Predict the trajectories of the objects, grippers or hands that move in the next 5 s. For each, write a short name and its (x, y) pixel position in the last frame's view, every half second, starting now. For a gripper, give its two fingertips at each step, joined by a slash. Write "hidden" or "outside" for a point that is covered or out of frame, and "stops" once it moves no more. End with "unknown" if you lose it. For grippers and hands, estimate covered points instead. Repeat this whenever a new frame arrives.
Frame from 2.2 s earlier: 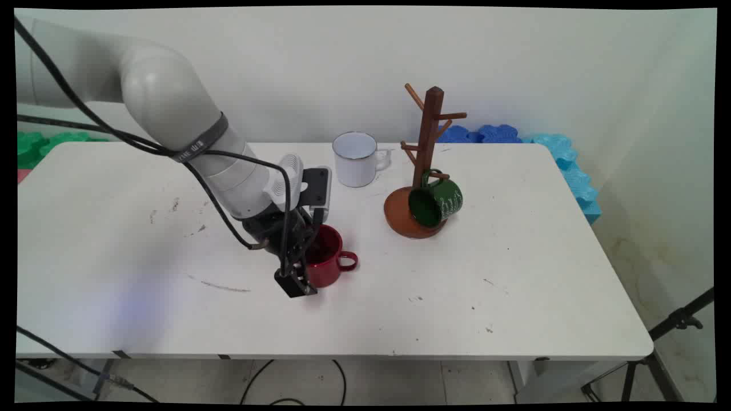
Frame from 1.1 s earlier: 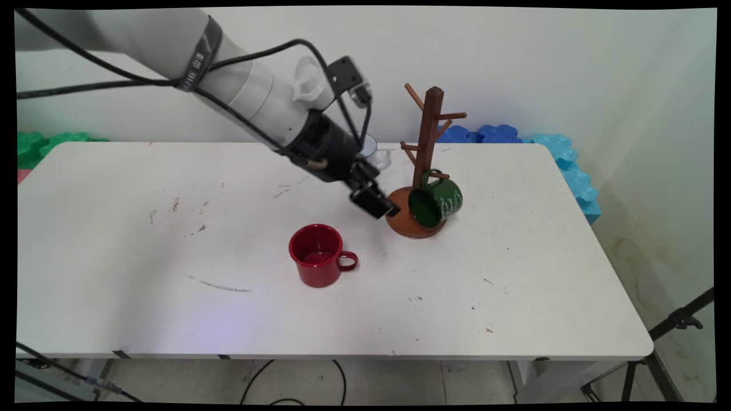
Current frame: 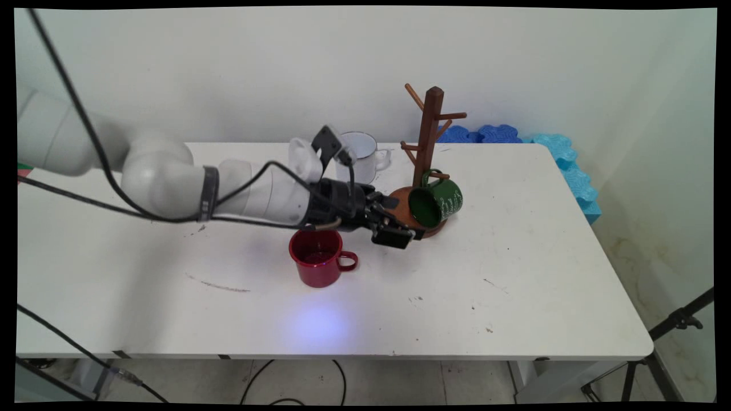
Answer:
green mug with white lettering: (436, 200) (436, 200) (436, 200) (436, 200) (436, 199) (438, 198) (442, 197) (446, 196) (452, 196) (442, 194) (429, 190)
black two-finger gripper: (421, 235)/(397, 202) (431, 238)/(406, 209) (442, 235)/(416, 209) (453, 229)/(427, 207) (459, 223)/(440, 206) (459, 215)/(451, 210) (459, 215)/(452, 209) (458, 214)/(452, 208) (458, 216)/(452, 211) (447, 216)/(443, 209) (431, 214)/(428, 207)

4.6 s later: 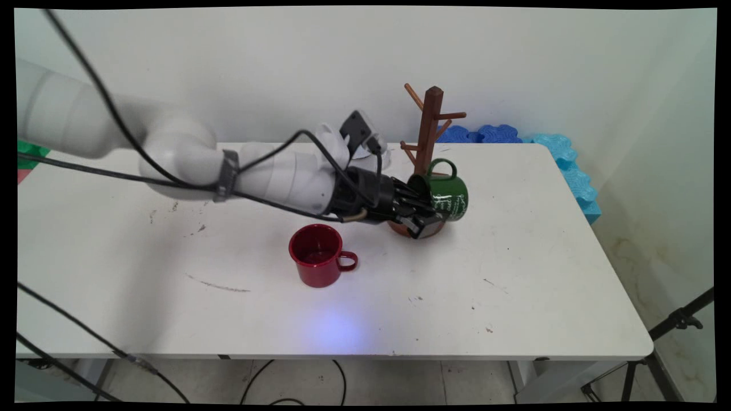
green mug with white lettering: (440, 193) (426, 189) (404, 175) (367, 161) (321, 155) (288, 160) (285, 172) (282, 183) (290, 191) (297, 196) (301, 199)
black two-finger gripper: (444, 216)/(441, 209) (426, 213)/(424, 206) (399, 199)/(399, 192) (360, 184)/(360, 177) (315, 176)/(316, 170) (285, 179)/(286, 173) (282, 188)/(283, 182) (280, 198)/(281, 191) (289, 206)/(290, 199) (296, 211)/(297, 204) (303, 216)/(300, 201)

